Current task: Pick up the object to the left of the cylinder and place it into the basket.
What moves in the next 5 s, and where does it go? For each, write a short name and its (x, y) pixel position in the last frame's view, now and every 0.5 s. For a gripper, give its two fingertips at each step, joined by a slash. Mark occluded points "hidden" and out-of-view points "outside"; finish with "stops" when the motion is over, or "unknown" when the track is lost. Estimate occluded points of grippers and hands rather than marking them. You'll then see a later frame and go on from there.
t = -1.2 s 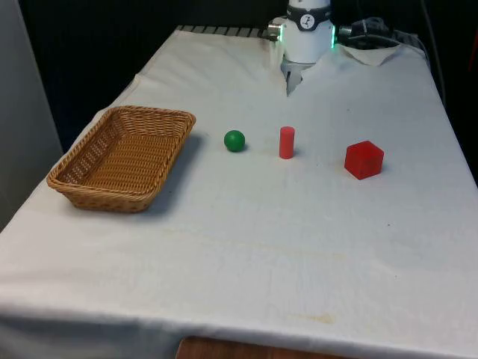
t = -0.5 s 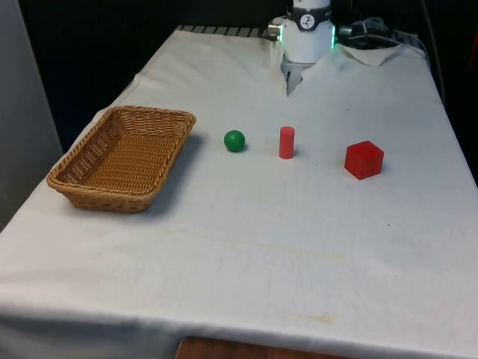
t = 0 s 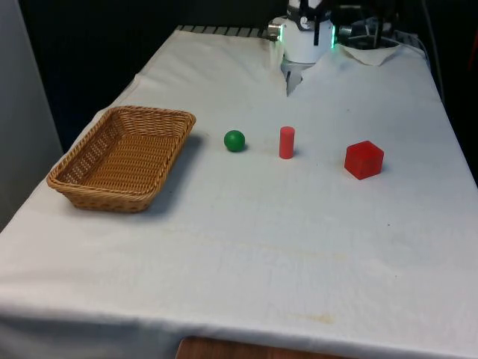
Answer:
red cube: (364, 159) (364, 159) (364, 159) (364, 159) (364, 159) (364, 159) (358, 158) (355, 157) (356, 140) (351, 117) (335, 99)
black two-finger gripper: (316, 45)/(376, 48) (334, 77)/(393, 81) (341, 95)/(398, 100) (346, 113)/(401, 120) (341, 131)/(393, 142) (334, 145)/(382, 159) (335, 154)/(372, 166) (337, 156)/(367, 167) (339, 140)/(368, 151) (334, 118)/(364, 128) (318, 100)/(349, 109)

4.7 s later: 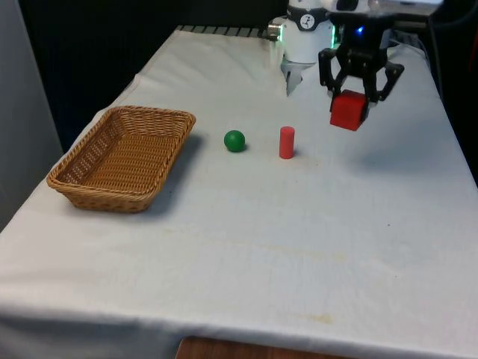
red cube: (349, 109) (329, 93) (299, 87) (266, 88) (233, 89) (201, 92) (175, 101) (149, 112) (126, 132) (124, 146) (122, 160)
black two-finger gripper: (332, 111)/(362, 120) (311, 94)/(343, 104) (281, 87)/(312, 98) (248, 88)/(279, 99) (216, 89)/(245, 101) (185, 90)/(213, 103) (159, 98)/(185, 112) (135, 109)/(159, 123) (113, 129)/(135, 144) (110, 136)/(138, 152) (107, 144)/(140, 161)

